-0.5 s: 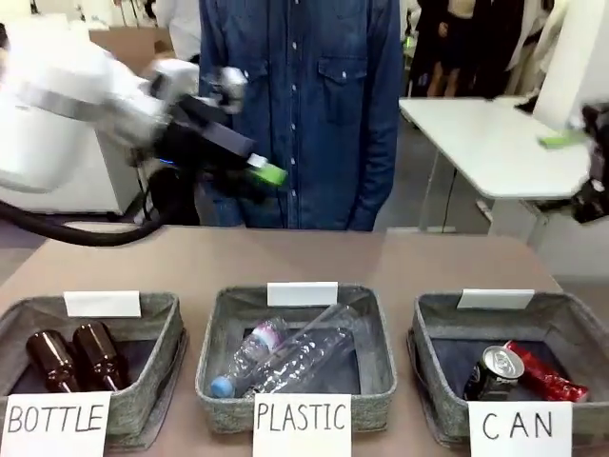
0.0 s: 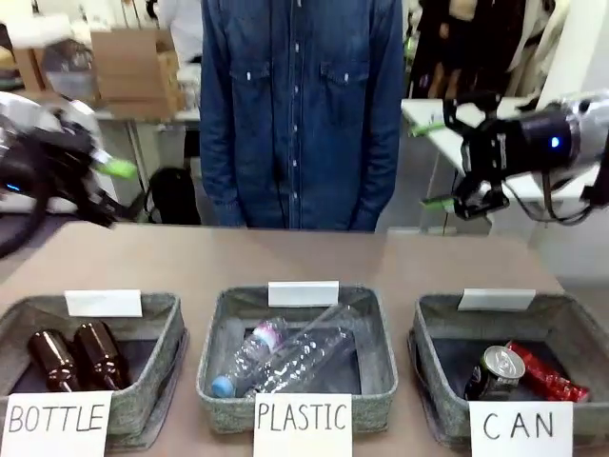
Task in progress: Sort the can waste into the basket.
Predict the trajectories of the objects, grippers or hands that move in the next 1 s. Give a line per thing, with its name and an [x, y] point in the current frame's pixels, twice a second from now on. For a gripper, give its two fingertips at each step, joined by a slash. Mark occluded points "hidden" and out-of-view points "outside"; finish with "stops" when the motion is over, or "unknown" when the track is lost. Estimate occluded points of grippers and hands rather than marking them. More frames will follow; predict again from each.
robot's left gripper: [126, 172]/[139, 214] [139, 174]/[150, 215] [137, 176]/[148, 217]

